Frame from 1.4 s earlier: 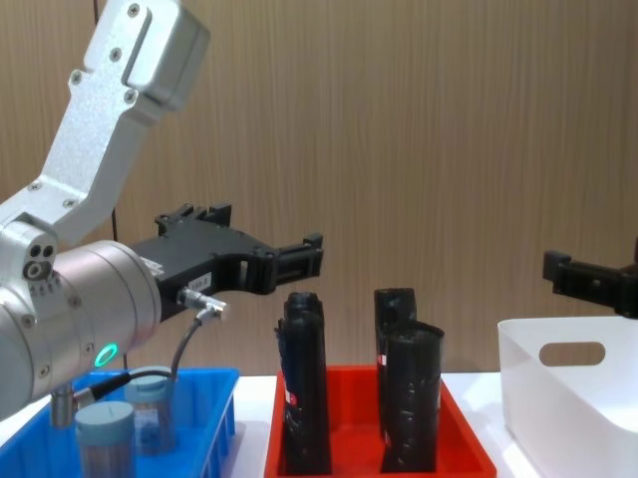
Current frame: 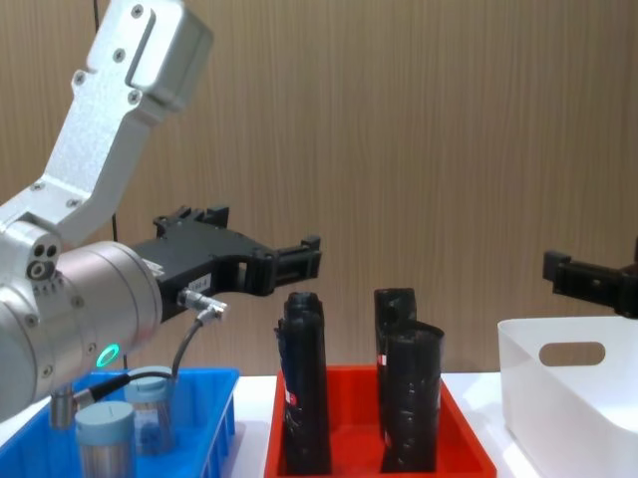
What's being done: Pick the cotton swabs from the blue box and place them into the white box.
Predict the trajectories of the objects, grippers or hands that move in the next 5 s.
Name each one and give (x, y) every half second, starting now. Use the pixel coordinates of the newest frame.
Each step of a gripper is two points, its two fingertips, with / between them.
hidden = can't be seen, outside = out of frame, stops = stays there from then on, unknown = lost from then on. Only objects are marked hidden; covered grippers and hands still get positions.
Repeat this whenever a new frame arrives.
left gripper: (224, 215)/(314, 244) (165, 241)/(260, 266) (105, 267)/(206, 289) (74, 299)/(172, 317) (61, 335)/(151, 348) (47, 371)/(131, 379) (57, 388)/(131, 396) (73, 397)/(139, 405) (82, 404)/(142, 412) (90, 410)/(146, 419) (97, 412)/(140, 419)

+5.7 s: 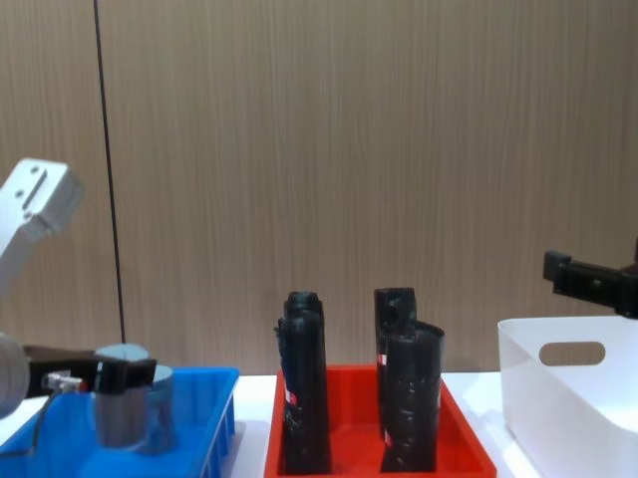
clear cotton swab jar with blue lid: (121, 396) (170, 342) (226, 315) (274, 319) (311, 320) (344, 317) (359, 311) (362, 308) stops
left gripper: (115, 361)/(155, 370) (164, 304)/(203, 315) (219, 273)/(254, 285) (265, 271)/(297, 282) (301, 270)/(331, 281) (339, 266)/(365, 277) (354, 259)/(378, 271) (357, 255)/(381, 267) stops
right gripper: (547, 264)/(636, 249) (547, 264)/(636, 249) (547, 264)/(636, 249) (547, 264)/(636, 249) (547, 264)/(636, 249) (547, 264)/(636, 249) (545, 264)/(636, 249) (513, 271)/(598, 249) (467, 288)/(538, 261) (421, 307)/(481, 275) (390, 322)/(446, 289)

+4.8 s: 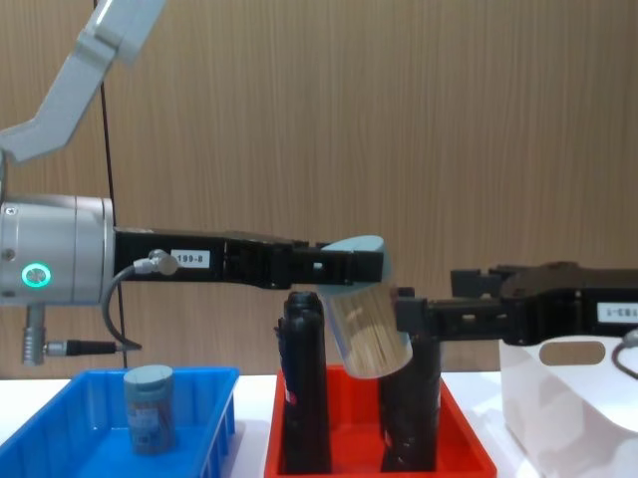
clear cotton swab jar with blue lid: (363, 307) (363, 307) (363, 307) (363, 307) (363, 307) (363, 307) (356, 309) (352, 307) (388, 296) (469, 279) (552, 279)
left gripper: (358, 255)/(382, 267) (358, 255)/(382, 267) (358, 255)/(382, 267) (358, 255)/(382, 267) (358, 255)/(382, 267) (358, 255)/(382, 267) (357, 255)/(383, 267) (343, 253)/(386, 269) (333, 252)/(387, 270) stops
right gripper: (398, 315)/(454, 283) (379, 332)/(435, 299) (357, 340)/(411, 305) (336, 343)/(389, 304) (321, 346)/(374, 305) (316, 347)/(364, 306) (316, 343)/(349, 313) (318, 338)/(344, 314) (355, 326)/(382, 304) (436, 307)/(469, 286) (519, 304)/(555, 287)

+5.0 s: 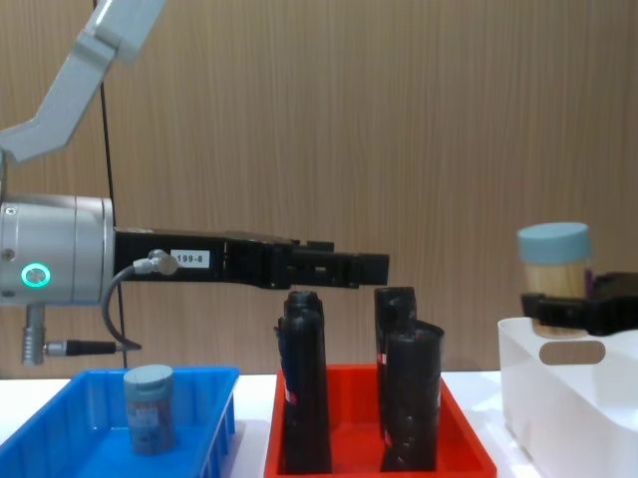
clear cotton swab jar with blue lid: (556, 280) (601, 378) (635, 436) (636, 441) stops
left gripper: (332, 252)/(387, 270) (332, 252)/(387, 270) (332, 252)/(387, 270) (328, 256)/(385, 275) (313, 259)/(379, 285) (294, 255)/(366, 284) (268, 241)/(348, 273) (245, 225)/(331, 256) (237, 219)/(325, 249) (228, 212)/(318, 242) (226, 212)/(316, 242)
right gripper: (524, 305)/(560, 288) (565, 325)/(611, 306) (587, 337)/(636, 317) (580, 333)/(636, 311) (560, 317)/(634, 293) (548, 289)/(632, 269) (547, 265)/(636, 250) (547, 264)/(636, 249) (544, 266)/(634, 251) (542, 268)/(631, 252) (515, 298)/(598, 275)

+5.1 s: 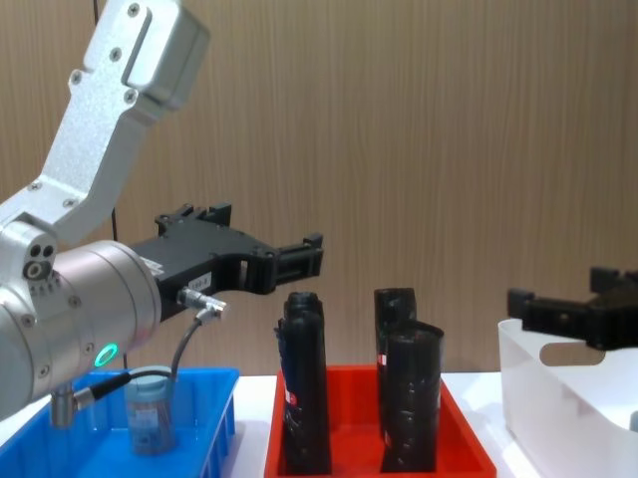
black garbage bag roll: (412, 397) (412, 397) (412, 397) (412, 397) (412, 397) (412, 397) (408, 397) (425, 364) (459, 310) (493, 255) (573, 240)
right gripper: (511, 303)/(593, 279) (469, 336)/(541, 306) (437, 353)/(503, 321) (410, 365)/(475, 333) (386, 371)/(450, 339) (371, 368)/(433, 337) (366, 362)/(409, 340) (390, 320)/(420, 304) (428, 257)/(457, 242) (466, 193)/(494, 179) (543, 180)/(574, 168)

